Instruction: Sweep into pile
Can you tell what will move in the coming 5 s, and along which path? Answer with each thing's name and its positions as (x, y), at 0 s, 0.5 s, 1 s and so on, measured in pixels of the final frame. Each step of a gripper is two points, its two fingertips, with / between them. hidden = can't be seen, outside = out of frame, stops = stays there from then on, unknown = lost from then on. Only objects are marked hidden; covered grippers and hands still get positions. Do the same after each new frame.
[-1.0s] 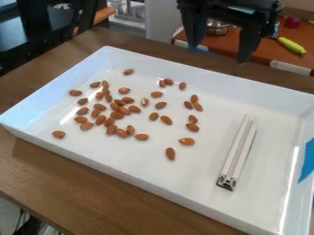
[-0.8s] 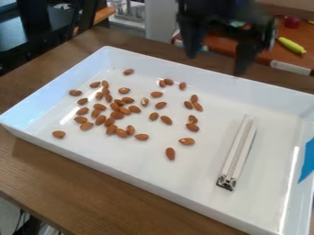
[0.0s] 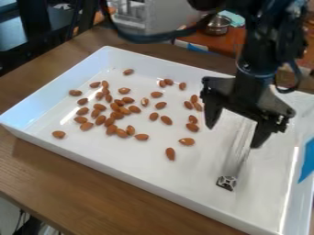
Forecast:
silver metal bar: (239, 151) (239, 151) (239, 151) (213, 139) (188, 128) (159, 117) (120, 108) (101, 111) (131, 112) (169, 111) (208, 110)
brown almonds: (130, 109) (130, 109) (130, 109) (128, 108) (125, 107) (119, 105) (100, 102) (90, 102) stops
black robot gripper: (210, 128)/(254, 148) (214, 142)/(259, 158) (223, 152)/(256, 164) (199, 140)/(226, 151) (175, 127)/(196, 137) (148, 116)/(164, 125) (110, 107)/(126, 117) (91, 108)/(108, 119) (120, 110)/(138, 121) (158, 112)/(177, 120) (197, 113)/(216, 119)

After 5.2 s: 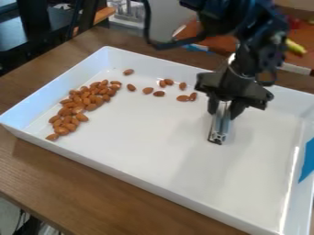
silver metal bar: (223, 110) (195, 100) (165, 91) (153, 87) (141, 87) (129, 87) (127, 88) (125, 89) (124, 88) (124, 88) (119, 90)
brown almonds: (92, 102) (94, 99) (95, 98) (94, 98) (92, 98) (90, 99) (89, 99) (89, 99) (88, 99) (88, 99) (85, 99)
black robot gripper: (212, 114)/(232, 119) (184, 103)/(203, 108) (156, 95)/(174, 99) (144, 90)/(162, 93) (131, 90)/(150, 91) (120, 90)/(139, 91) (118, 90)/(136, 92) (115, 89)/(134, 92) (115, 88)/(134, 89) (115, 88)/(134, 90) (108, 90)/(126, 97)

